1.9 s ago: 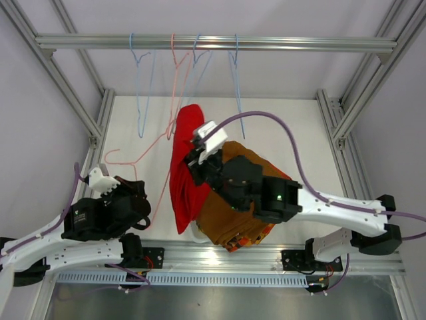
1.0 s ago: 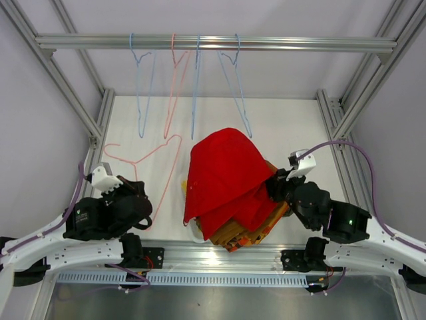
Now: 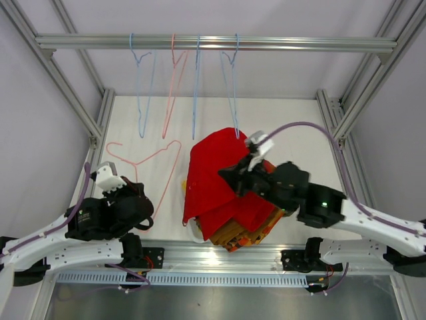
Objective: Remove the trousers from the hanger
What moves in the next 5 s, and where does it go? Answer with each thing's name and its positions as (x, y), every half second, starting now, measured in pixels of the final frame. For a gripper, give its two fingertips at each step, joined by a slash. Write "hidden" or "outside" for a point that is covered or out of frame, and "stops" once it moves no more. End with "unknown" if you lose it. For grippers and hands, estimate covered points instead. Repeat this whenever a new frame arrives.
red trousers: (228, 181) (238, 183) (241, 185) stops
pink wire hanger: (151, 175) (152, 180) (157, 181) (159, 183) (163, 184) (162, 180) (156, 178) (152, 181) (167, 173) (198, 153) (210, 140)
white basket of folded clothes: (236, 201) (244, 203) (248, 204) stops
robot's left gripper: (141, 183)/(141, 183) (142, 187)/(142, 187) (148, 187)/(148, 187) (149, 188)/(149, 188) (154, 189)/(154, 189) (156, 188)/(156, 188) (141, 180)/(141, 180) (135, 184)/(135, 184) (149, 181)/(149, 181) (186, 157)/(186, 157) (197, 148)/(197, 148)
robot's right gripper: (219, 170)/(219, 170) (237, 191)/(237, 191) (233, 181)/(233, 181) (226, 174)/(226, 174) (230, 178)/(230, 178) (231, 177)/(231, 177) (227, 171)/(231, 170) (222, 168)/(237, 165) (229, 157)/(244, 154) (212, 143)/(224, 139) (191, 145)/(204, 141)

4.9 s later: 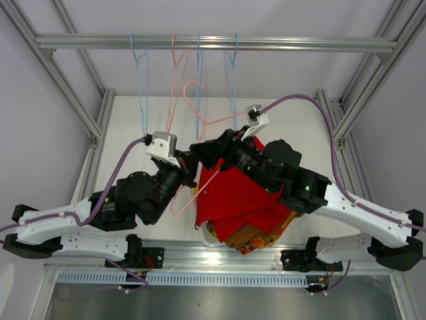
pink wire hanger: (212, 141) (206, 137) (204, 135) (203, 129) (216, 136) (262, 130) (270, 132) (254, 145) (246, 147) stops
robot's left gripper: (200, 150)/(200, 150) (194, 147)/(194, 147) (194, 148)/(194, 148) (196, 149)/(196, 149) (204, 156)/(204, 156) (163, 146)/(170, 148) (166, 149)/(175, 151) (210, 160)/(218, 163) (216, 161)/(223, 163) (220, 162)/(227, 165) (214, 161)/(228, 168)
robot's right gripper: (191, 145)/(205, 142) (187, 142)/(195, 140) (186, 141)/(189, 140) (189, 141)/(189, 141) (201, 147)/(201, 147) (249, 132)/(249, 132) (249, 139)/(249, 139) (235, 155)/(235, 155) (231, 156)/(231, 156) stops

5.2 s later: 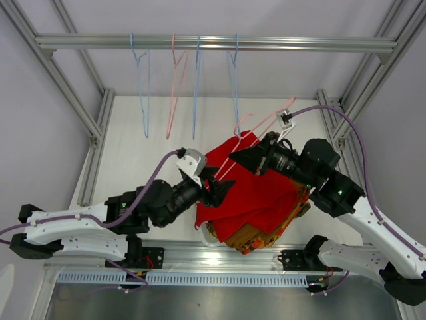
pink wire hanger: (247, 145) (247, 141) (251, 145) (247, 144) (231, 129) (228, 128) (228, 128) (228, 127) (231, 125) (248, 120) (283, 109)
robot's left gripper: (219, 168)/(234, 179) (228, 191)/(229, 193) (225, 191)/(225, 191) (225, 192)/(225, 192) (217, 181)/(217, 181) (216, 181)/(216, 181) (217, 182)/(217, 182) (216, 181)/(216, 181) (206, 178)/(216, 181) (184, 174)/(202, 183) (166, 173)/(186, 182)
robot's right gripper: (231, 153)/(231, 153) (232, 153)/(232, 153) (231, 154)/(231, 154) (224, 160)/(228, 158) (216, 171)/(220, 169) (215, 165)/(219, 163) (204, 162)/(210, 158) (203, 158)/(203, 158) (206, 156)/(206, 156) (222, 153)/(222, 153) (263, 134)/(263, 134)

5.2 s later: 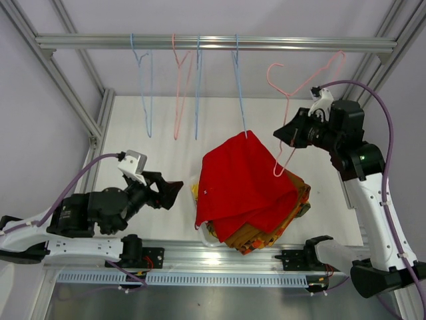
pink wire hanger: (300, 104) (293, 105) (285, 96) (279, 89) stops
robot's left gripper: (162, 173)/(182, 181) (154, 175)/(176, 182) (145, 178)/(168, 186) (145, 179)/(169, 188) (142, 181)/(167, 189) (142, 181)/(167, 189) (142, 181)/(167, 189) (140, 181)/(164, 188) (137, 182)/(161, 187) (133, 181)/(156, 186) (131, 181)/(154, 185)
robot's right gripper: (275, 133)/(275, 133) (272, 127)/(272, 127) (267, 111)/(267, 111) (266, 100)/(266, 100) (265, 97)/(265, 97) (264, 101)/(264, 102) (265, 105)/(271, 111) (281, 116)/(294, 123) (283, 146)/(303, 148) (274, 164)/(300, 160) (285, 169)/(313, 164)

